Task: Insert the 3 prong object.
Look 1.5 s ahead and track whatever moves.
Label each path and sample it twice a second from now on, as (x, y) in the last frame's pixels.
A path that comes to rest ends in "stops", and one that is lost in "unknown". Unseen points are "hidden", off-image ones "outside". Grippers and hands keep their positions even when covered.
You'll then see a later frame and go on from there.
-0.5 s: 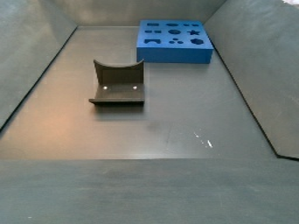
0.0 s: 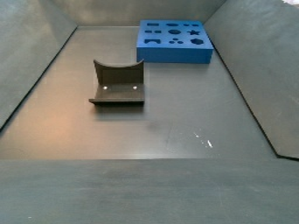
red three-prong peg: hidden (175, 4) (175, 18) (178, 22)

